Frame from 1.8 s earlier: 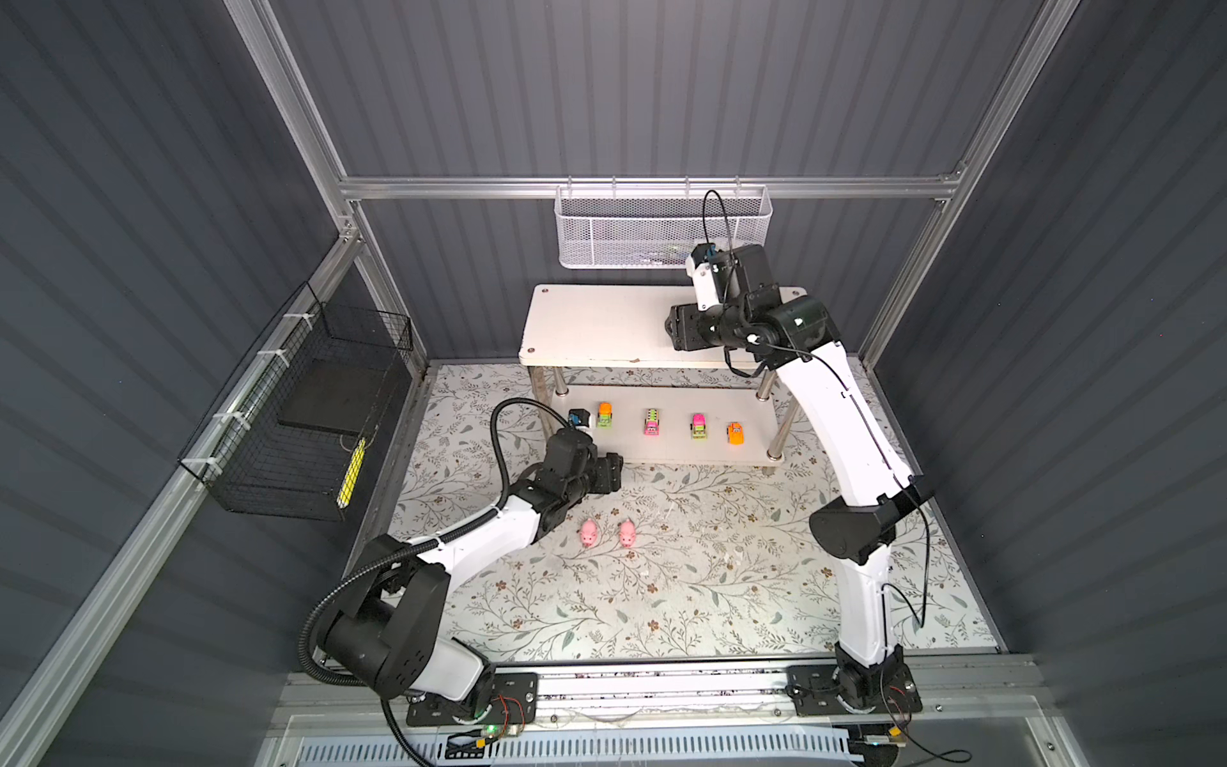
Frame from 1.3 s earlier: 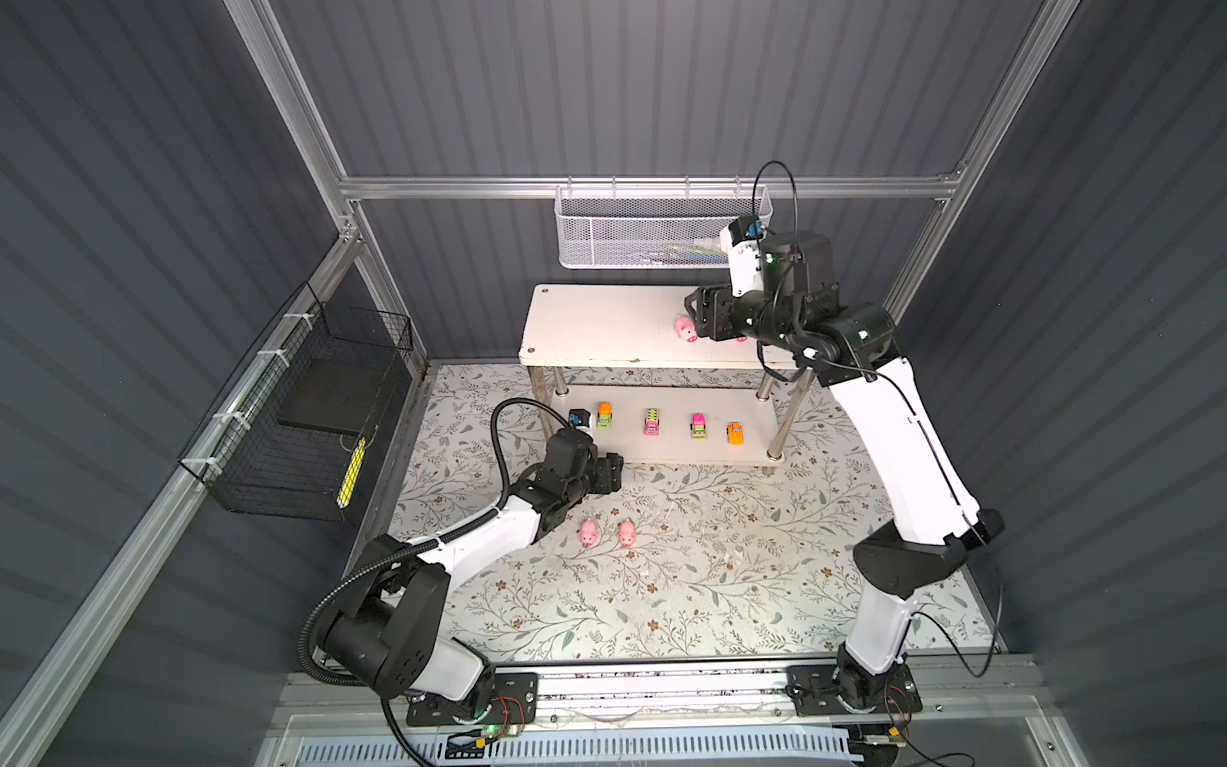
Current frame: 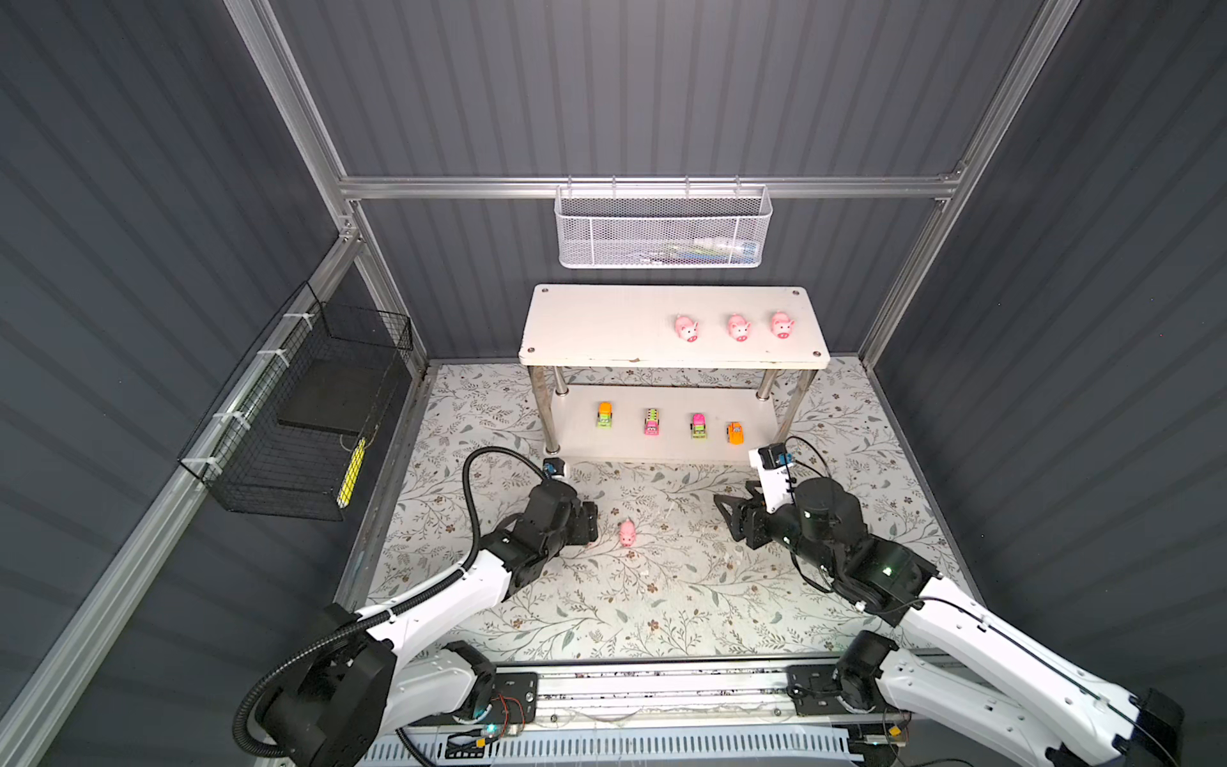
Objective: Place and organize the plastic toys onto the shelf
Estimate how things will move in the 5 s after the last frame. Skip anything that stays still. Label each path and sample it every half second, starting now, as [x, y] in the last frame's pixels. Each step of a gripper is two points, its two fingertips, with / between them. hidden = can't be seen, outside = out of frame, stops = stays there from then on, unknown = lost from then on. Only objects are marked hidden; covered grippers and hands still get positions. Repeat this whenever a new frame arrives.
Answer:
robot's left gripper: [561, 511]/[596, 510] [564, 527]/[598, 526] [566, 537]/[598, 537] [575, 532]/[601, 532] [579, 532]/[601, 532] [583, 532]/[599, 532] [583, 529]/[596, 529] [586, 489]/[600, 489] [596, 417]/[612, 418] [623, 350]/[640, 352] [636, 324]/[653, 327]
robot's right gripper: [715, 498]/[745, 485] [705, 512]/[734, 502] [700, 515]/[729, 506] stops

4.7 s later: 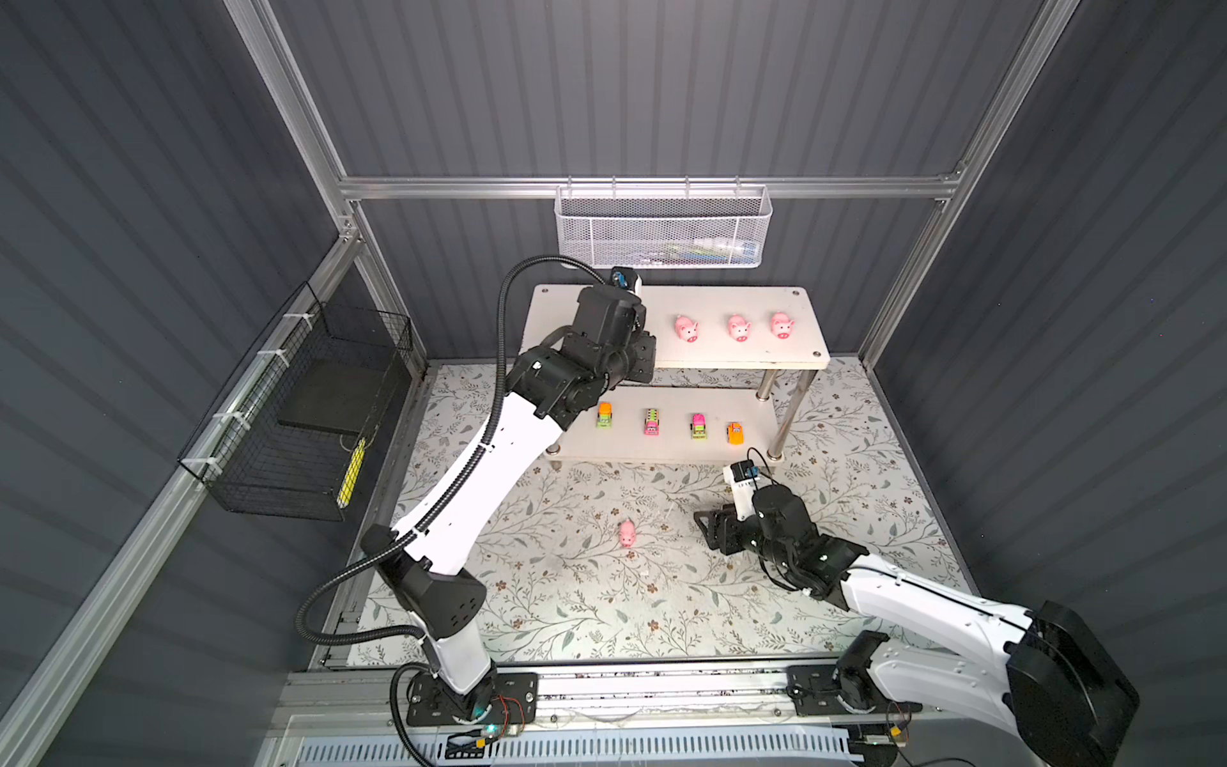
robot's left gripper: [630, 340]/[647, 343] [629, 317]/[646, 319] [618, 318]/[635, 319] [615, 318]/[639, 319] [606, 302]/[637, 304] [565, 350]/[598, 352] [577, 489]/[606, 490] [602, 531]/[633, 534] [611, 532]/[640, 535] [616, 530]/[640, 533] [622, 533]/[637, 535]

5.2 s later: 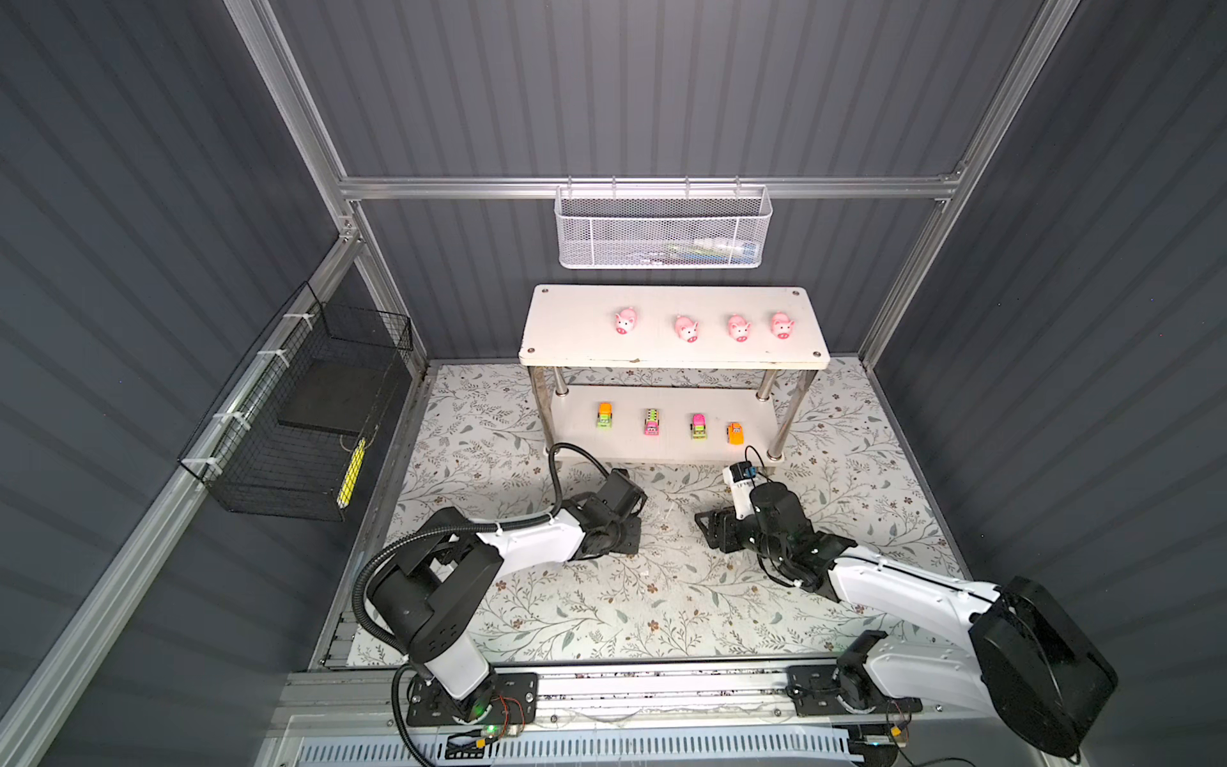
robot's left gripper: [621, 534]/[635, 536] [620, 498]/[634, 501] [595, 409]/[613, 412] [569, 350]/[588, 352] [560, 322]/[578, 323] [558, 320]/[576, 320] [552, 319]/[583, 319] [533, 298]/[573, 297] [469, 357]/[513, 352] [462, 465]/[503, 455] [446, 475]/[487, 460]
robot's right gripper: [696, 518]/[722, 512] [697, 518]/[723, 513] [695, 521]/[721, 516] [694, 523]/[720, 517] [694, 525]/[720, 519] [693, 522]/[719, 517] [692, 522]/[718, 516] [696, 516]/[722, 511] [753, 479]/[783, 481] [814, 459]/[847, 472] [827, 453]/[862, 468]

